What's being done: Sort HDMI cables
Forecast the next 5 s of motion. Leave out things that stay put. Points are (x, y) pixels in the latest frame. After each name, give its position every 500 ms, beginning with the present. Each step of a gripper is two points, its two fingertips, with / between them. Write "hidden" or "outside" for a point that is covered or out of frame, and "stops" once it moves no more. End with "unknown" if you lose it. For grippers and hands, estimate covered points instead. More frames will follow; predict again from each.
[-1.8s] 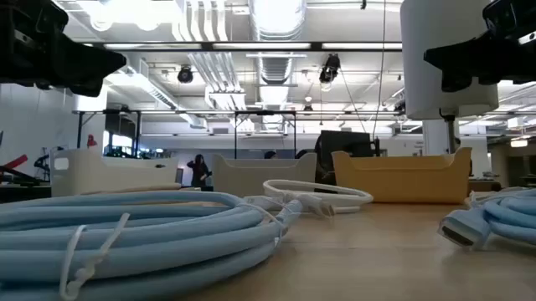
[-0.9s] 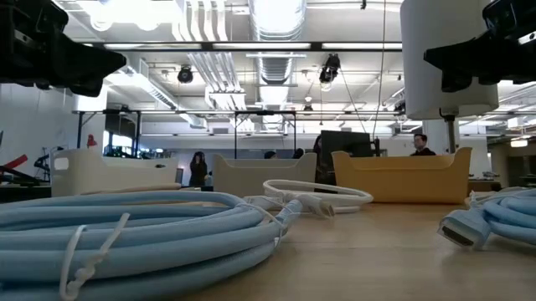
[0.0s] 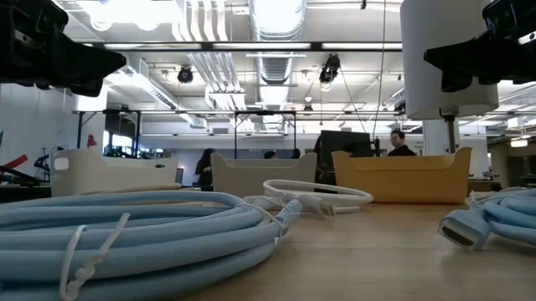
robot's left gripper: (124, 72)/(120, 69) (124, 72)/(120, 69) (124, 72)/(120, 69) (124, 72)/(120, 69) (124, 72)/(120, 69) (124, 72)/(120, 69) (124, 66)/(120, 63) (125, 44)/(121, 38) (137, 52)/(128, 40) (149, 59)/(142, 48) (134, 154)/(125, 149)
robot's right gripper: (424, 56)/(424, 57) (424, 56)/(424, 56) (424, 56)/(424, 56) (424, 57)/(424, 57) (424, 57)/(424, 57) (424, 54)/(424, 54) (423, 26)/(423, 26) (423, 8)/(423, 8) (365, 14)/(365, 16) (312, 31)/(314, 37) (279, 71)/(282, 77)

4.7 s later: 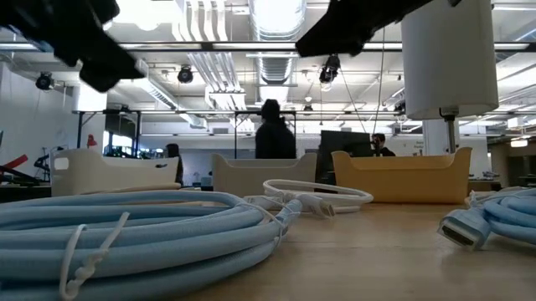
beige coiled HDMI cable: (136, 196) (138, 196) (140, 196) (152, 168) (156, 117) (126, 116) (108, 142) (102, 159) (101, 164) stops
robot's left gripper: (142, 93)/(133, 79) (131, 179)/(122, 179) (125, 202)/(116, 202) (144, 175)/(143, 174) (155, 76)/(155, 76) (120, 112)/(120, 113) (119, 131)/(119, 132) (114, 160)/(114, 162) (119, 154)/(122, 159) (143, 132)/(147, 134) (126, 107)/(119, 102)
robot's right gripper: (293, 51)/(295, 57) (281, 74)/(284, 80) stops

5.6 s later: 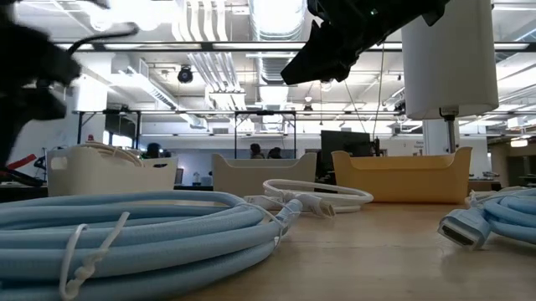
beige coiled HDMI cable: hidden hidden (2, 196) (60, 159) (119, 123) (124, 128) (116, 144) (108, 161) stops
robot's left gripper: outside outside outside (123, 76)/(123, 76) (126, 93)/(127, 94) (103, 121)/(105, 123) (103, 124)/(108, 130) (113, 115)/(119, 122) (174, 114)/(176, 113) (176, 124)/(177, 122) (175, 127)/(175, 125)
robot's right gripper: (282, 77)/(285, 82) (282, 77)/(285, 82) (282, 78)/(285, 82) (282, 78)/(285, 83) (282, 78)/(285, 83) (283, 79)/(286, 84) (287, 88)/(289, 91) (287, 89)/(290, 93) (282, 76)/(285, 85) (268, 104)/(274, 116) (258, 168)/(271, 172)

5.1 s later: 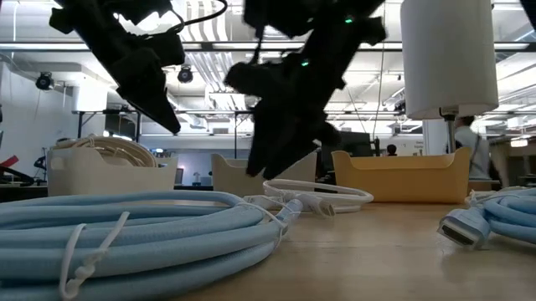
white coiled HDMI cable: (312, 197) (320, 198) (319, 198) (319, 199) (308, 197) (273, 172) (253, 122) (263, 132) (266, 160) (269, 168) (270, 169)
robot's left gripper: (175, 127)/(176, 125) (176, 126)/(176, 124) (176, 126)/(176, 124) (175, 126)/(176, 124) (175, 126)/(176, 124) (175, 126)/(176, 124) (175, 127)/(175, 124) (175, 127)/(175, 124) (174, 128)/(174, 125) (174, 127)/(174, 125) (167, 125)/(164, 119)
robot's right gripper: (249, 176)/(263, 179) (238, 192)/(252, 192) (271, 176)/(285, 175) (275, 200)/(287, 199) (274, 204)/(283, 204) (248, 176)/(251, 177) (258, 122)/(260, 122) (248, 138)/(250, 137) (250, 169)/(253, 168) (247, 171)/(254, 167) (232, 136)/(238, 134)

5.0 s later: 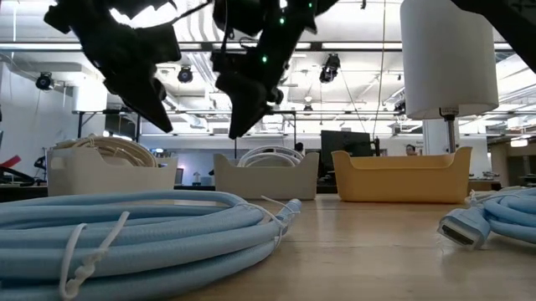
white coiled HDMI cable: hidden hidden hidden hidden hidden hidden (170, 131) (210, 123) (216, 112) (222, 106) (229, 101)
robot's left gripper: (167, 125)/(164, 119) (90, 96)/(68, 84) outside outside outside (2, 148)/(1, 148) (161, 99)/(161, 99) (196, 93)/(196, 93) (193, 84)/(193, 84) (198, 77)/(198, 77) (202, 73)/(203, 73)
robot's right gripper: (232, 136)/(238, 134) (236, 125)/(239, 125) (222, 120)/(226, 122) (219, 120)/(223, 121) (217, 118)/(222, 120) (238, 87)/(242, 90) (269, 53)/(273, 60) (253, 44)/(256, 51) (246, 67)/(252, 71) (249, 79)/(255, 83) (248, 79)/(254, 83)

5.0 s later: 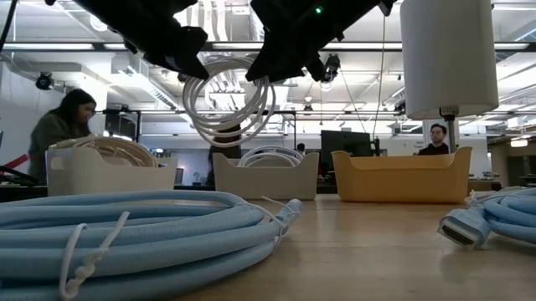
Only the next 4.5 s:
white coiled HDMI cable: (229, 101) (233, 100) (242, 105) (262, 120) (274, 145) (274, 153) (273, 159) (272, 165) stops
robot's left gripper: (202, 73)/(203, 73) (203, 73)/(204, 73) (203, 75)/(210, 76) (201, 76)/(210, 78) (197, 84)/(206, 86) (196, 86)/(205, 89) (196, 86)/(205, 89) (196, 86)/(205, 89) (203, 95)/(209, 96) (205, 100)/(210, 100)
robot's right gripper: (248, 79)/(254, 83) (253, 83)/(253, 83) (256, 86)/(257, 86) (281, 106)/(282, 106) (288, 128)/(288, 128) (289, 142)/(292, 142) (291, 139)/(298, 138) (282, 113)/(288, 116) (276, 104)/(280, 114) (371, 141)/(378, 148)

